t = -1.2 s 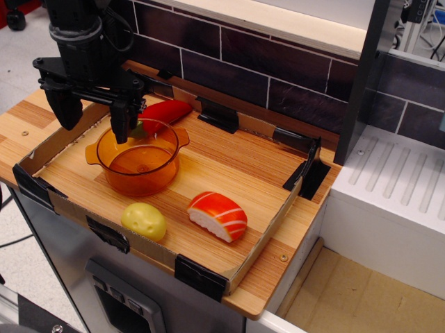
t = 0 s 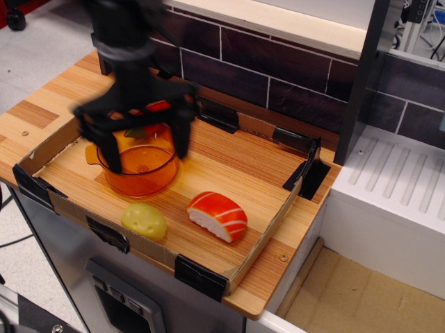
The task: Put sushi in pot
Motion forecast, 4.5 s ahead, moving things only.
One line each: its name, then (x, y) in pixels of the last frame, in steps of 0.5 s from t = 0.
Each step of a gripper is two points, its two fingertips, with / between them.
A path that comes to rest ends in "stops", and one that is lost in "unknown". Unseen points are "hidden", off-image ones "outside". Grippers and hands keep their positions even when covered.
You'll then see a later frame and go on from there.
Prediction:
salmon sushi toy: (218, 216) (218, 216) (218, 216) (218, 216) (215, 200) (196, 157) (152, 128) (138, 138) (136, 162) (128, 170)
black robot gripper: (116, 172)/(182, 157) (181, 218)/(235, 189) (202, 238)/(246, 199) (211, 240)/(247, 207) (212, 226)/(241, 198) (193, 183)/(222, 155) (150, 154)/(178, 126) (136, 159)/(164, 131) (132, 157)/(167, 125) (132, 139)/(172, 103)

